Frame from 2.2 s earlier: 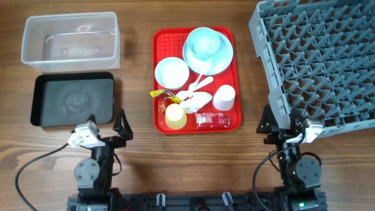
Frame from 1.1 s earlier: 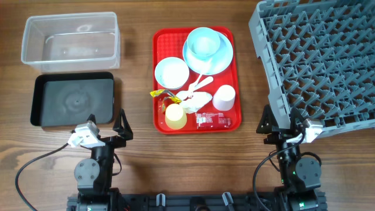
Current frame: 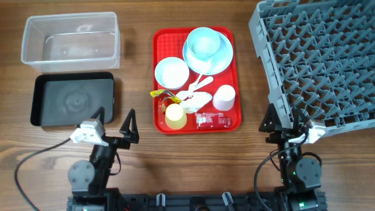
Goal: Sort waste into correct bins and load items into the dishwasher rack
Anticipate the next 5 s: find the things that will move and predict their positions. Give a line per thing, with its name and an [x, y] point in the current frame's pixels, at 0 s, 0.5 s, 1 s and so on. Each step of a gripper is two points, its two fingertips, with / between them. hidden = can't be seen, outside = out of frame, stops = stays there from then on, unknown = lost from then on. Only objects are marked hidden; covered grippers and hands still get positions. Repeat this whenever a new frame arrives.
light blue bowl: [172, 73] [172, 73] [172, 73] [172, 73] [172, 73] [172, 73] [172, 73] [169, 70] [127, 80] [90, 97] [83, 105]
white rice: [172, 74] [172, 74] [172, 74] [172, 74] [172, 74] [172, 74] [172, 74] [169, 71] [126, 81] [87, 99] hidden
robot's left gripper: [103, 106]/[132, 108] [125, 53]/[156, 57] [170, 52]/[197, 60] [183, 68]/[198, 73] [190, 75]/[190, 75] [187, 73]/[190, 74] [188, 76]/[189, 76] [187, 72]/[187, 72] [139, 71]/[139, 71] [96, 85]/[96, 85] [92, 95]/[92, 95]

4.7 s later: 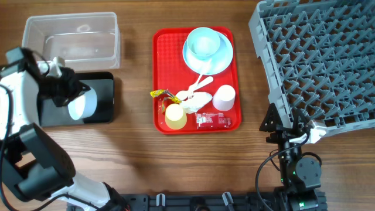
light blue bowl: [83, 104] [83, 105] [77, 99] [72, 92] [69, 85] [66, 84] [65, 85] [64, 86] [94, 59] [151, 37] [166, 49]
white rice: [79, 105] hidden hidden hidden [70, 110] [71, 109] stops
robot's left gripper: [91, 89]/[91, 89] [82, 94]/[82, 94] [71, 89]/[71, 89] [66, 83]/[66, 83] [62, 79]/[62, 79] [60, 78]/[60, 77] [54, 80]/[54, 80] [55, 80]/[55, 80] [93, 58]/[93, 58] [180, 39]/[180, 39] [179, 60]/[180, 60]

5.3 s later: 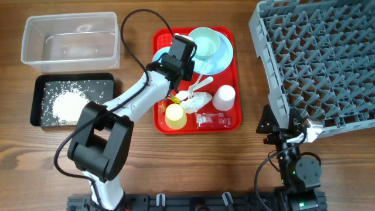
pale pink cup: [224, 98] [224, 98] [224, 98] [224, 98] [224, 98] [224, 98] [224, 98] [224, 98] [226, 100] [253, 91] [292, 86]
robot's left gripper: [179, 62]/[184, 64] [167, 66]/[193, 72] [135, 49]/[169, 53] [116, 63]/[150, 63] [119, 65]/[152, 65] [116, 65]/[148, 64] stops
robot's right gripper: [266, 105]/[291, 108] [267, 104]/[291, 106] [259, 95]/[287, 91] [231, 52]/[260, 51] [219, 71]/[246, 68] [213, 93]/[240, 89] [213, 93]/[238, 91] [218, 95]/[234, 94] [220, 99]/[237, 98] [228, 84]/[247, 83] [297, 78]/[318, 85]

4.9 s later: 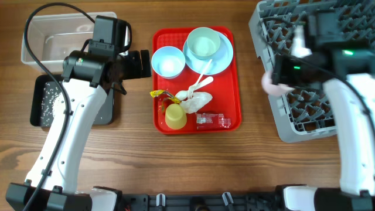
pale pink cup: [277, 83] [335, 97] [358, 99] [355, 104] [352, 111] stops
yellow cup: [176, 117] [176, 117] [176, 117] [176, 117] [176, 117] [176, 117] [176, 117] [176, 117] [177, 116] [195, 105] [226, 85]
robot's left gripper: [114, 66]/[147, 63] [114, 66]/[147, 63] [114, 66]/[146, 63] [112, 66]/[145, 63] [110, 65]/[143, 63] [109, 65]/[141, 62] [66, 76]/[96, 61] [44, 87]/[71, 66] stops
robot's right gripper: [274, 76]/[295, 80] [345, 86]/[363, 100] [360, 86]/outside [357, 92]/[372, 107] [353, 91]/[374, 113] [327, 44]/[353, 59] [188, 69]/[215, 63] [160, 109]/[184, 99] [169, 120]/[189, 112] [174, 119]/[190, 114] [184, 86]/[203, 82]

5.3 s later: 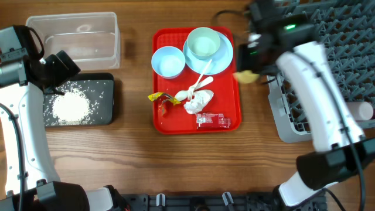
yellow cup: [247, 72] [297, 81] [320, 100] [323, 108] [323, 113] [322, 117] stops
yellow wrapper: [164, 100] [164, 100] [164, 100] [164, 100] [164, 100] [164, 100] [165, 101] [167, 106] [168, 112] stops
robot's left gripper: [45, 89]/[73, 68] [45, 89]/[73, 68] [48, 87]/[75, 66] [49, 87]/[75, 66] [50, 86]/[76, 66] [81, 76]/[109, 62] [142, 85]/[169, 85] [164, 95]/[173, 96] [165, 99]/[170, 100] [160, 99]/[185, 99] [166, 110]/[186, 109]
robot's right gripper: [242, 66]/[263, 68] [311, 74]/[330, 85] [317, 94]/[334, 106] [314, 105]/[330, 117] [324, 87]/[347, 103] [294, 61]/[321, 71] [280, 59]/[306, 67] stops

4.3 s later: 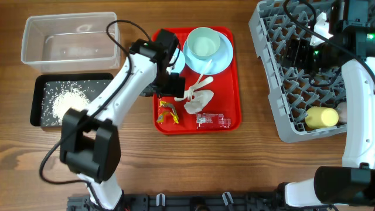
yellow wrapper: [168, 113] [168, 114] [169, 115] [161, 111] hidden hidden hidden [100, 42] stops
robot's left gripper: [155, 94]/[181, 96] [167, 109]/[189, 108] [173, 111]/[178, 110] [163, 91]/[163, 91] [112, 43]/[112, 43] [85, 34]/[104, 24] [104, 45]/[133, 40] [178, 85]/[204, 97] [191, 100]/[209, 112] [197, 109]/[197, 109] [159, 43]/[159, 43]

